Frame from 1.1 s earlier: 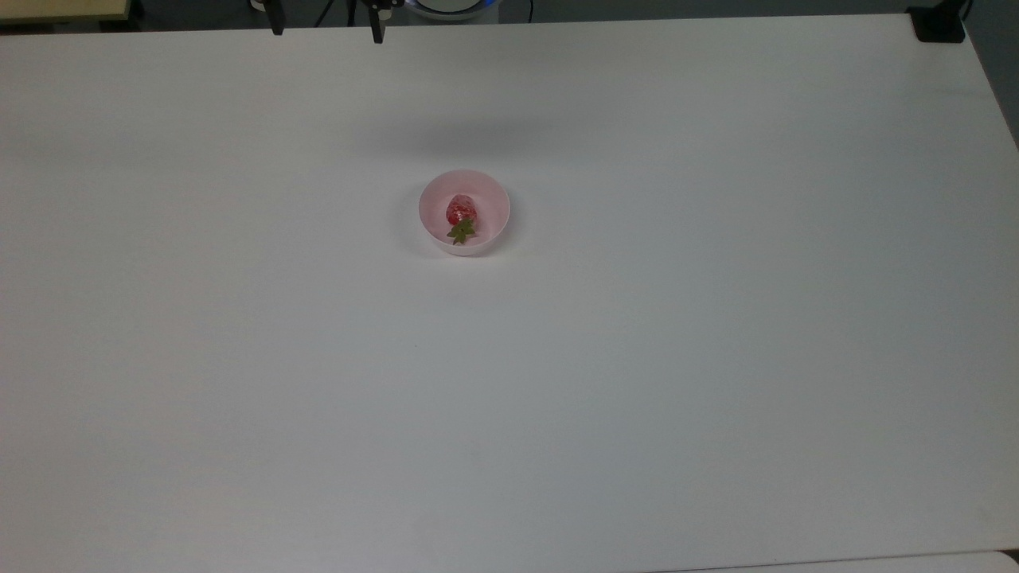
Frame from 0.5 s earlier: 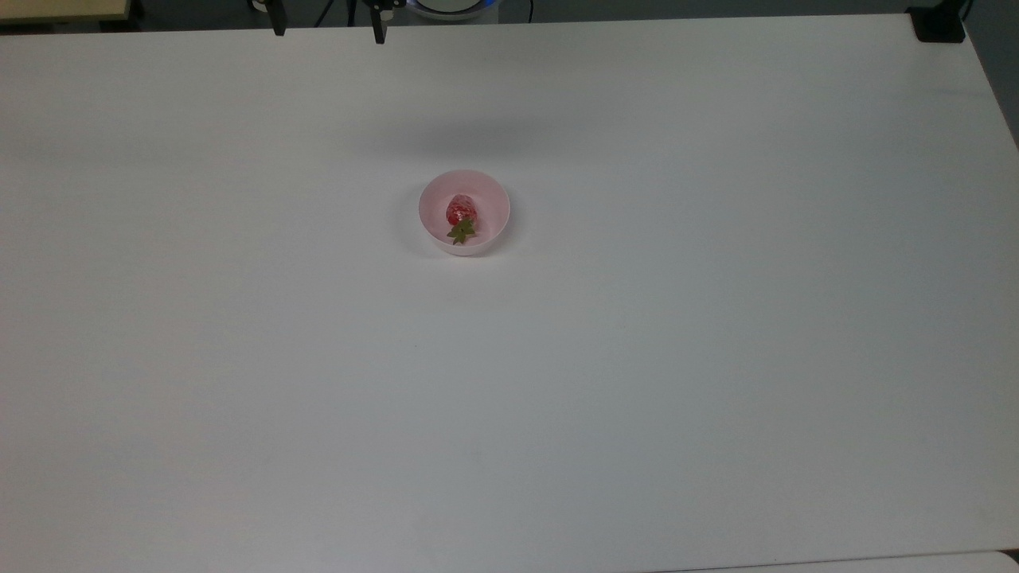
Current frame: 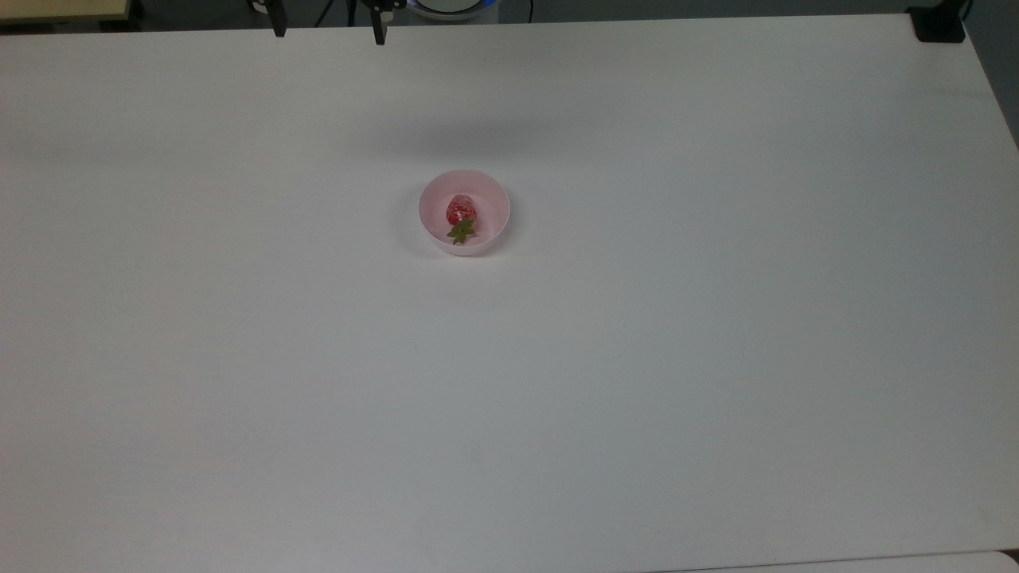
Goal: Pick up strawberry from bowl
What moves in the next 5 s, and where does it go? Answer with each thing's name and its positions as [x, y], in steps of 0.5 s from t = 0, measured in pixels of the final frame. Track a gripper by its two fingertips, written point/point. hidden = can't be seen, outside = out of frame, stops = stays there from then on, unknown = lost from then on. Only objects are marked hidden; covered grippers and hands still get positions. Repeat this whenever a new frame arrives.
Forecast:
red toy strawberry: [462, 218] [462, 218] [462, 218] [462, 218] [462, 218] [460, 217] [439, 197] [375, 170] [310, 209] [313, 244] [322, 245]
black two-finger gripper: [280, 37]/[380, 45] [321, 95]/[408, 98] [394, 165]/[467, 168] [426, 203]/[489, 204] [429, 214]/[488, 215] [436, 218]/[483, 220] [424, 197]/[457, 199] [361, 170]/[397, 171] [297, 209]/[333, 210] [281, 233]/[333, 234] [256, 168]/[342, 170]

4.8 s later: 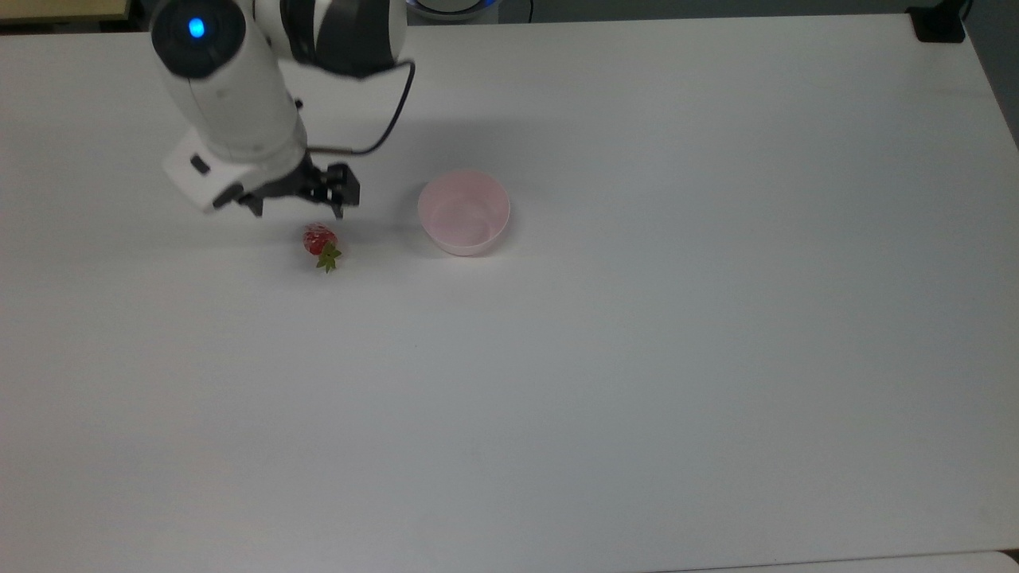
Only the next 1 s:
black two-finger gripper: [258, 216]/[339, 218] [256, 68]/[351, 71] [298, 35]/[396, 38]

